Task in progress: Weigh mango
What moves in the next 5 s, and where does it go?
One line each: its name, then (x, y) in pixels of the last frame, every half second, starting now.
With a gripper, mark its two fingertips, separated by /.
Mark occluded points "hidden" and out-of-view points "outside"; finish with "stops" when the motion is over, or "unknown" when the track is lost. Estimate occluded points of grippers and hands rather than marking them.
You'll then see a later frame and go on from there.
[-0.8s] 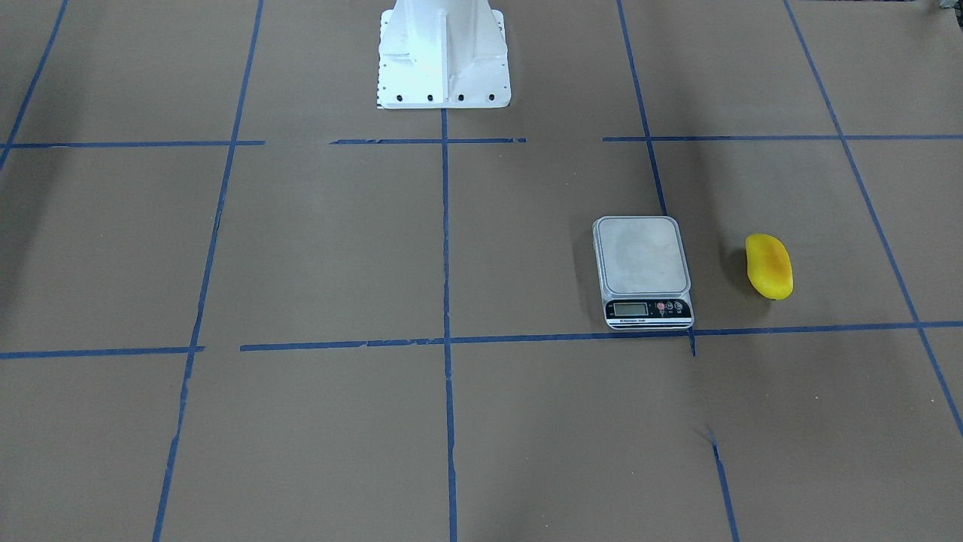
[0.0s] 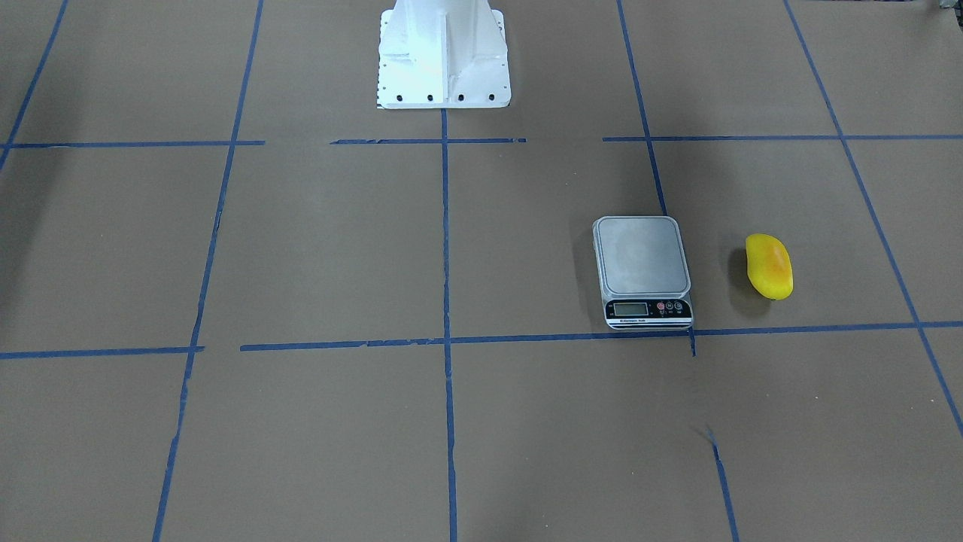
yellow mango: (769, 267) (769, 267) (769, 267) (769, 267) (770, 261) (771, 252) (772, 243) (745, 239) (712, 236) (679, 233) (665, 240)
robot's left gripper: outside outside/(910, 204) (837, 253)/(782, 245) (813, 265)/(761, 258) (800, 269)/(751, 262) (786, 272)/(753, 267) (783, 248)/(749, 242) (846, 216)/(804, 211) (772, 188)/(732, 187) (687, 208)/(651, 209) (673, 250)/(640, 250)

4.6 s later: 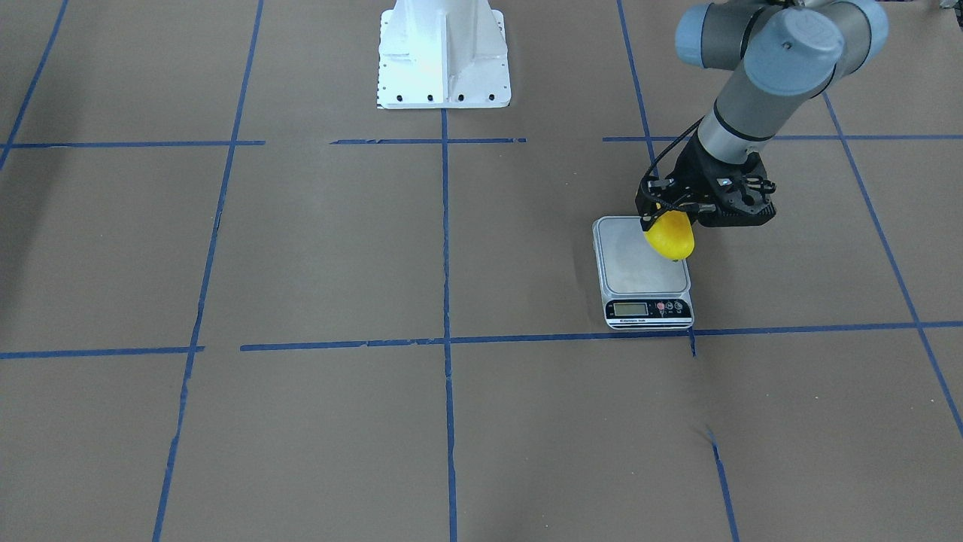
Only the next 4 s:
yellow mango: (670, 232) (664, 243) (658, 255) stops
robot's left gripper: (682, 224)/(647, 225) (671, 254)/(638, 255) (672, 257)/(630, 256) (677, 250)/(627, 247) (769, 218)/(705, 210) (954, 215)/(876, 195) outside outside outside

